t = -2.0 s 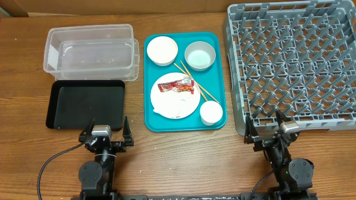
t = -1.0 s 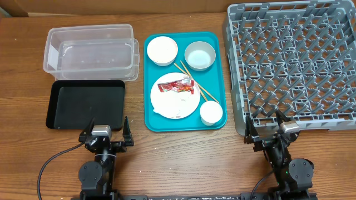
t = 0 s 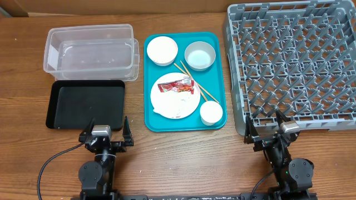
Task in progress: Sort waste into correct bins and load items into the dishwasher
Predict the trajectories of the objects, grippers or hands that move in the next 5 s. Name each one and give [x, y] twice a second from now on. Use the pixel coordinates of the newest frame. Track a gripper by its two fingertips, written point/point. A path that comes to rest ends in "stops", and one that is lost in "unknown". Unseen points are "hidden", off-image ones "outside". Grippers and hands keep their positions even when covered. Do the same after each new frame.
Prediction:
robot's left gripper: [95, 118]/[125, 117] [95, 118]/[125, 117] [95, 118]/[125, 117] [95, 118]/[125, 117] [95, 118]/[125, 117] [95, 118]/[125, 117] [94, 117]/[124, 116] [102, 113]/[133, 117] [104, 89]/[136, 97] [151, 63]/[178, 73] [167, 77]/[184, 94]
robot's right gripper: [248, 116]/[276, 110] [248, 116]/[276, 110] [248, 116]/[276, 110] [248, 116]/[276, 110] [248, 116]/[276, 110] [248, 116]/[276, 110] [248, 115]/[277, 110] [246, 117]/[274, 111] [257, 116]/[289, 109] [253, 105]/[284, 98] [248, 111]/[277, 103]

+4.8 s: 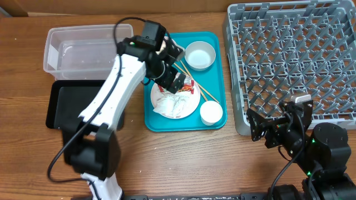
red wrapper: [176, 86] [176, 86] [180, 86] [163, 62] [122, 31] [107, 48] stops
crumpled white napkin: [173, 103] [173, 103] [177, 101] [165, 78] [132, 46] [111, 56] stops
robot's left gripper: [161, 74]/[182, 87] [171, 80]/[184, 99] [178, 96]/[178, 96] [176, 56]/[176, 56] [108, 30]/[108, 30] [93, 44]/[117, 37] [111, 32]/[139, 31] [158, 57]/[181, 60] [189, 88]/[204, 92] [197, 99]/[207, 102] [199, 104]/[206, 107]
robot's right gripper: [248, 110]/[278, 102] [247, 112]/[277, 104] [247, 112]/[277, 104] [247, 112]/[277, 104] [247, 112]/[277, 105] [247, 113]/[276, 107] [242, 115]/[269, 106] [256, 105]/[282, 106] [257, 105]/[285, 107] stops

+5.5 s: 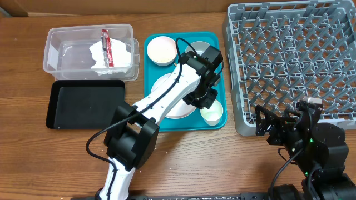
white cup: [211, 113] [201, 94] [196, 77] [197, 71] [206, 74] [203, 72] [207, 67] [221, 65] [251, 85] [275, 102] [274, 104]
robot's left gripper: [202, 107]/[202, 107] [188, 90]/[188, 90] [185, 76]/[185, 76] [182, 70]/[182, 70] [193, 74]/[193, 74] [192, 75]/[194, 72] [180, 72]/[184, 66] [166, 71]/[172, 67] [165, 71]/[171, 68] [152, 56]/[163, 58] [152, 56]/[165, 60]
robot's right gripper: [257, 107]/[284, 109] [252, 103]/[278, 104] [217, 80]/[230, 68] [207, 80]/[213, 70] [207, 81]/[212, 70] [208, 79]/[211, 72] [212, 73]/[215, 68] [226, 71]/[231, 72] [255, 91]/[267, 98] [273, 104]/[288, 112] [271, 103]/[286, 111]

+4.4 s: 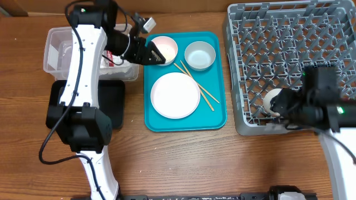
white cup: [275, 102] [274, 104] [273, 106] [271, 109] [269, 111] stops
pale pink bowl: [162, 51] [162, 51] [162, 51] [162, 51] [162, 51] [162, 51] [162, 51] [163, 52] [155, 53] [145, 54] [135, 56]
white rice: [162, 54] [162, 54] [162, 54] [162, 54] [162, 54] [162, 54] [162, 54] hidden hidden hidden [132, 59]
robot's left gripper: [156, 60]/[165, 61] [152, 56]/[164, 60] [151, 54]/[164, 58] [151, 53]/[165, 58] [150, 50]/[165, 55] [161, 31]/[175, 37] [169, 54]/[177, 58] [172, 62]/[175, 65] [172, 62]/[173, 62] [167, 45]/[167, 45] [148, 59]/[148, 59]
robot's right gripper: [275, 102]/[290, 111] [270, 103]/[285, 111] [273, 98]/[288, 106] [272, 100]/[288, 108] [268, 98]/[290, 110] [258, 66]/[283, 77] [259, 72]/[285, 82] [261, 74]/[287, 84] [261, 75]/[287, 84] stops

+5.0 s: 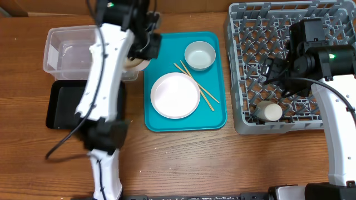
pale pink bowl: [135, 56] [119, 85] [106, 99] [95, 92] [91, 85] [91, 84] [119, 75] [139, 79] [156, 87] [169, 93] [169, 92]
white rice: [132, 59] [114, 89] [100, 108] [91, 111] [89, 110] [90, 110] [89, 108] stops
robot's left gripper: [148, 59]/[148, 59] [121, 90]/[121, 89] [115, 99]/[115, 99] [93, 86]/[93, 86] [88, 80]/[88, 80] [86, 77]/[86, 77] [118, 70]/[118, 70] [178, 91]/[178, 91] [178, 95]/[182, 97] [171, 73]/[188, 79] [168, 58]/[186, 62]
robot's right gripper: [262, 77]/[289, 86] [261, 77]/[290, 85] [261, 77]/[290, 85] [261, 77]/[289, 85] [261, 77]/[289, 86] [261, 78]/[289, 86] [260, 78]/[288, 86] [260, 77]/[288, 86] [260, 77]/[288, 86] [252, 68]/[278, 77] [247, 67]/[271, 75]

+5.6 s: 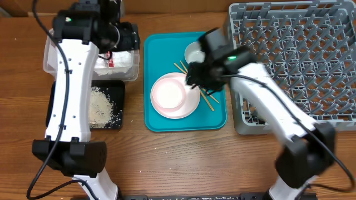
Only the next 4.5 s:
pale pink bowl: [169, 92] [170, 92] [172, 92] [185, 71] [220, 45] [255, 20] [262, 15] [254, 23] [248, 31] [244, 37]
robot's left gripper: [116, 45]/[138, 41] [107, 45]/[137, 40] stops
robot's right gripper: [187, 81]/[204, 85] [182, 96]/[190, 97] [189, 92]/[189, 92] [209, 68]/[209, 68] [292, 19]/[292, 19] [283, 8]/[283, 8] [267, 21]/[267, 21] [254, 23]/[263, 21] [227, 34]/[242, 28] [193, 61]/[210, 61]

